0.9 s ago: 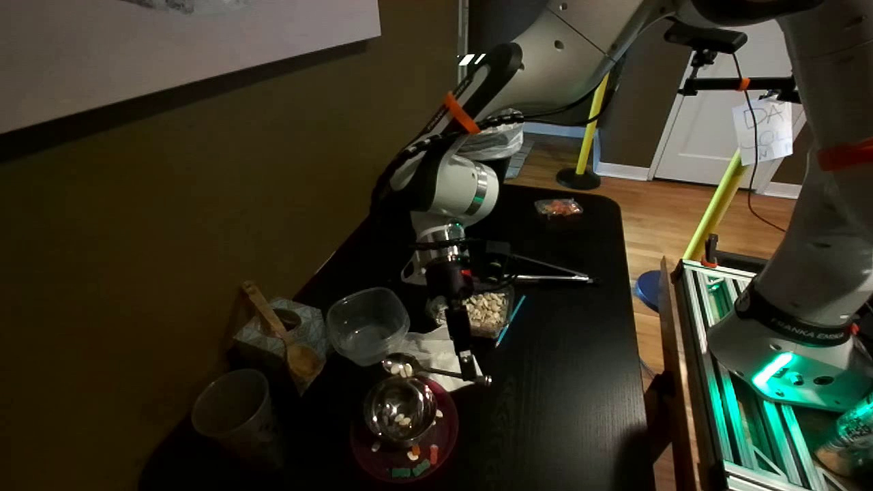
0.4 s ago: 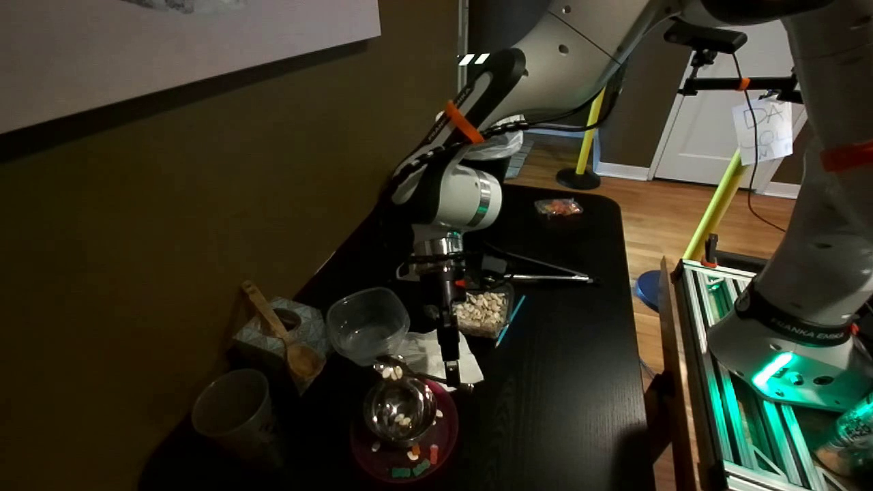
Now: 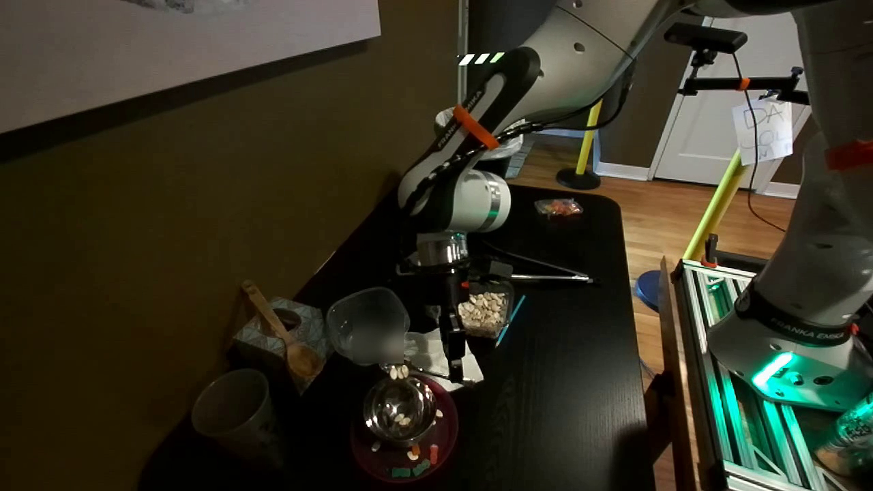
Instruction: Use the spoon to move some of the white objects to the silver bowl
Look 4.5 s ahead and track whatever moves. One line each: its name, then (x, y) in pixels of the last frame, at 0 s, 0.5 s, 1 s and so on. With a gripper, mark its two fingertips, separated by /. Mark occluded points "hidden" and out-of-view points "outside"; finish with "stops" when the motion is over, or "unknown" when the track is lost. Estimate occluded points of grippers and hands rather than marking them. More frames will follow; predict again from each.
metal spoon: (420, 372) (430, 371) (439, 346) (471, 319) (504, 291) (524, 272) (521, 270) (496, 270) (487, 280) (496, 296)
spoonful of white seeds: (398, 371) (401, 420) stops
gripper: (459, 380)/(459, 380) (469, 379)/(470, 380) (482, 355)/(482, 355) (528, 297)/(529, 296) (541, 267)/(542, 266) (582, 263)/(583, 262) (580, 257)/(579, 256) (527, 266)/(527, 265) (517, 277)/(516, 277) (527, 294)/(526, 294)

